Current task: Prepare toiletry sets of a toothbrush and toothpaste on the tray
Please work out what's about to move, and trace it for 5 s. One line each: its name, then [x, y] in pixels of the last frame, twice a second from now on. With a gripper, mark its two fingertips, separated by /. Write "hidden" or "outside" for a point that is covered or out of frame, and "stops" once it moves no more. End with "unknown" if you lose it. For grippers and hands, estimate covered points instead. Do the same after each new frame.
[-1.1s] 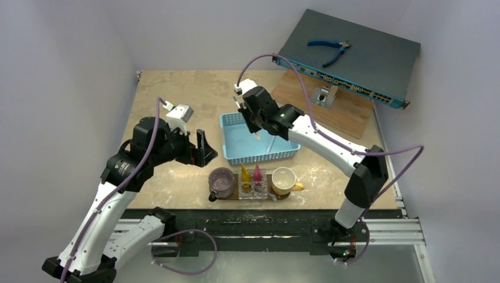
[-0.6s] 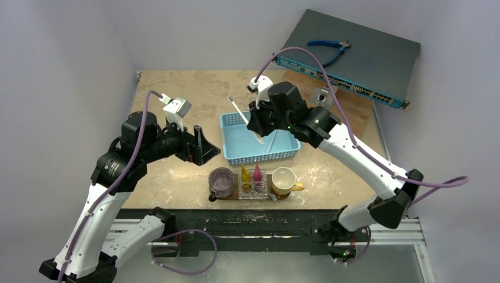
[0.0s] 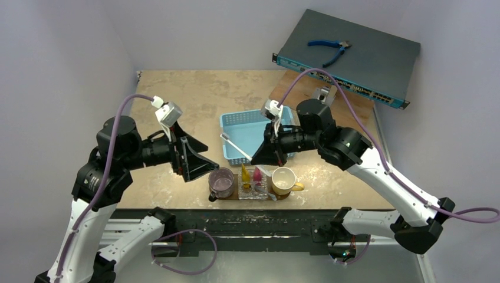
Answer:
white toothbrush: [246, 155] [241, 168] [236, 174] [232, 175] [232, 176] [230, 179] [229, 186] [230, 191] [233, 189] stops
robot's left gripper: [208, 147]/[219, 164] [211, 154]/[217, 174] [212, 154]/[216, 173] [213, 157]/[216, 168] [215, 161]/[215, 163] [214, 160]/[214, 162] [215, 172]/[216, 173] [224, 181]/[225, 183] [234, 184]/[235, 186] [233, 182]/[234, 184] [237, 185]/[238, 187]
robot's right gripper: [252, 159]/[252, 159] [250, 175]/[250, 174] [241, 179]/[241, 178] [238, 179]/[238, 178] [237, 179]/[237, 179] [237, 181]/[235, 170] [241, 164]/[244, 147] [246, 143]/[259, 131] [248, 144]/[261, 133] stops

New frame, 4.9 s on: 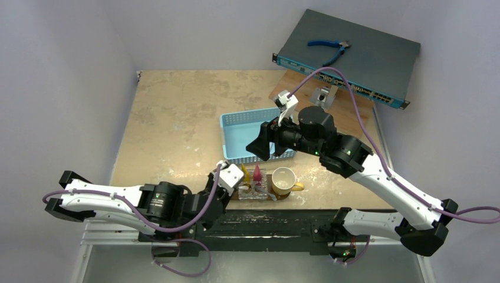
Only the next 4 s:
white toothbrush: [236, 189] hidden hidden hidden hidden hidden [246, 192] stops
robot's left gripper: [236, 184]/[237, 186] [242, 188]/[243, 189] [245, 190]/[246, 191] [247, 190]/[248, 191] [243, 188]/[249, 194] [242, 177]/[257, 194] [231, 148]/[253, 169] [196, 119]/[222, 129] [172, 124]/[199, 129]
robot's right gripper: [247, 146]/[261, 136] [246, 147]/[260, 138] [246, 149]/[260, 140] [246, 150]/[260, 141] [246, 151]/[260, 142] [248, 149]/[263, 140] [253, 137]/[270, 129] [293, 106]/[313, 106] [304, 109]/[328, 107]

